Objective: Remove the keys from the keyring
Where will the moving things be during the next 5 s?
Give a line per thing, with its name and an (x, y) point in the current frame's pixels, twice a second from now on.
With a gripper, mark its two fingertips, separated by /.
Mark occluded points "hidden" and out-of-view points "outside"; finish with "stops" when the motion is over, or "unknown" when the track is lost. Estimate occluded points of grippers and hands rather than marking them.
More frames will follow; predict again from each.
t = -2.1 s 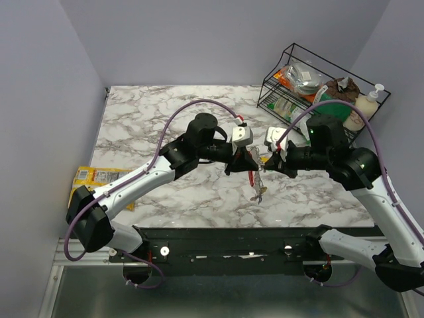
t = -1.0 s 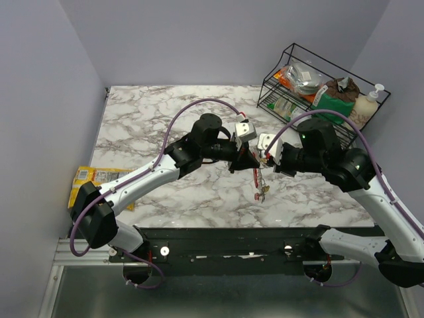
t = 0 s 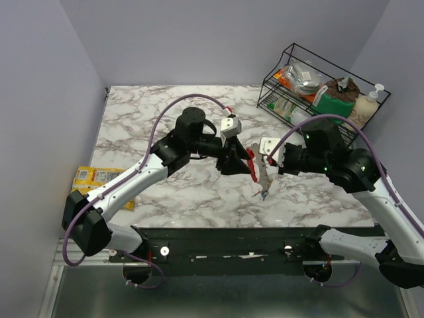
metal keyring holder with red handle and tagged keys: (259, 170) (257, 181) (250, 190) (251, 193) (251, 194) (251, 189) (253, 188) (254, 189) (257, 192) (257, 193) (253, 191)
robot's left gripper: (252, 159)/(252, 171) (245, 146)/(247, 160) (242, 136)/(247, 152) (252, 158)/(251, 172) (257, 170)/(254, 183) (260, 175)/(257, 187) (262, 180)/(258, 189) (260, 175)/(255, 186) (259, 170)/(256, 180) (264, 177)/(260, 186) (263, 179)/(259, 186)
robot's right gripper: (269, 160)/(269, 160) (267, 173)/(267, 173) (259, 184)/(259, 184) (259, 183)/(259, 183) (259, 183)/(259, 183) (258, 181)/(258, 181) (258, 180)/(258, 180) (261, 180)/(261, 180) (261, 181)/(261, 181) (261, 181)/(261, 181) (262, 178)/(262, 178)

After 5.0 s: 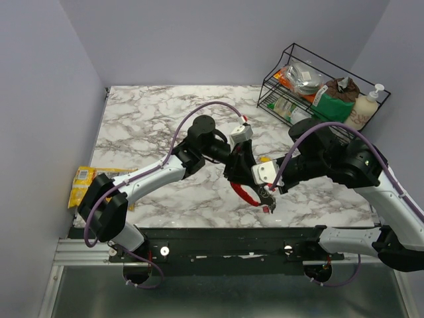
robot's left gripper: (263, 179)/(260, 186) (259, 178)/(256, 184) (259, 178)/(256, 184) (260, 180)/(257, 185) (262, 178)/(258, 185) (262, 178)/(258, 185) (262, 176)/(259, 182) (261, 178)/(259, 181) (262, 176)/(257, 184) (258, 168)/(253, 176) (255, 151)/(253, 160)

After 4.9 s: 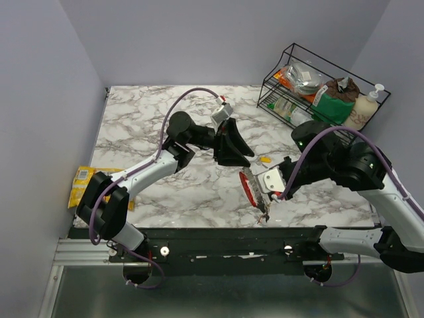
robot's left gripper: (254, 154)/(251, 163) (252, 148)/(252, 157) (258, 160)/(257, 168) (258, 166)/(254, 173) (259, 172)/(254, 180) (261, 178)/(257, 183) (261, 181)/(259, 184) (260, 183)/(260, 183) (260, 183)/(260, 183) (259, 181)/(259, 181) (257, 177)/(257, 177)
robot's right gripper: (261, 184)/(261, 184) (258, 188)/(258, 188) (256, 190)/(256, 190) (259, 187)/(259, 187) (260, 185)/(260, 185) (261, 183)/(261, 183) (262, 181)/(262, 181) (261, 178)/(261, 178) (264, 176)/(264, 176) (267, 174)/(267, 174) (266, 169)/(266, 169)

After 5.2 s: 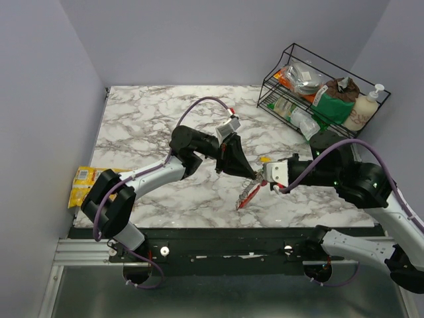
metal keyring holder with red handle and tagged keys: (250, 190) (249, 186) (246, 187) (242, 187) (239, 187) (240, 189) (246, 188) (254, 180) (259, 175) (258, 171) (261, 174)
robot's left gripper: (256, 177)/(256, 177) (254, 174)/(254, 174) (253, 175)/(253, 175) (251, 174)/(251, 174) (249, 173)/(249, 173) (249, 174)/(249, 174) (248, 174)/(248, 174) (247, 173)/(247, 173) (256, 158)/(255, 162) (256, 162)/(255, 167) (260, 162)/(259, 172)
robot's right gripper: (263, 168)/(263, 168) (264, 167)/(264, 167) (261, 170)/(261, 170) (258, 171)/(258, 171) (254, 169)/(254, 169) (249, 170)/(249, 170) (252, 174)/(252, 174) (261, 165)/(261, 165) (264, 162)/(264, 162) stops

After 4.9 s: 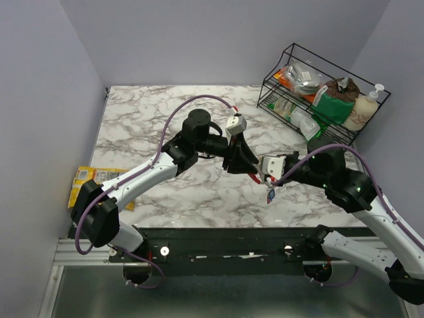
metal keyring holder with red handle and tagged keys: (262, 175) (259, 171) (257, 167) (258, 167) (262, 170) (263, 174) (261, 173) (259, 168) stops
robot's left gripper: (259, 162)/(258, 171) (260, 162)/(261, 172) (259, 156)/(261, 168) (258, 156)/(259, 166) (255, 158)/(255, 170) (258, 162)/(257, 173) (260, 160)/(261, 170) (261, 159)/(262, 163) stops

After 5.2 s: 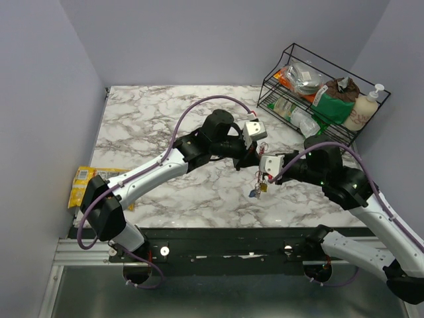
metal keyring holder with red handle and tagged keys: (260, 170) (261, 169) (261, 169) (258, 166) (255, 163) (254, 158) (255, 158) (254, 162) (255, 166) (253, 168) (254, 170)
robot's left gripper: (262, 162)/(262, 162) (265, 161)/(265, 161) (264, 157)/(264, 157) (261, 153)/(261, 153) (257, 150)/(257, 150) (256, 149)/(256, 149) (257, 149)/(257, 149) (256, 156)/(256, 156) (256, 166)/(256, 166) (254, 168)/(254, 168) (255, 171)/(255, 171)
robot's right gripper: (266, 160)/(266, 160) (269, 160)/(269, 160) (273, 162)/(273, 162) (269, 159)/(269, 159) (263, 152)/(263, 152) (260, 150)/(260, 150) (260, 146)/(260, 146) (260, 149)/(260, 149) (258, 156)/(258, 156) stops

